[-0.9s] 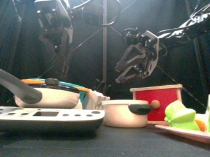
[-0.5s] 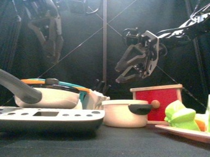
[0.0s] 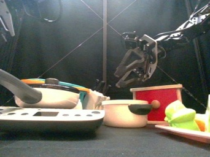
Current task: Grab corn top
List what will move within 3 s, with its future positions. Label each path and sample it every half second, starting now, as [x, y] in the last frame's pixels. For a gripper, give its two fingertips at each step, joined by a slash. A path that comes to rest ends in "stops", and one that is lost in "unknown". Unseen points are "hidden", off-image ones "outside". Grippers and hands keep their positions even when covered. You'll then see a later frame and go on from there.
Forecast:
right gripper: [116, 76]/[117, 87] [113, 80]/[115, 90] [112, 83]/[115, 92] [112, 85]/[115, 94] stops

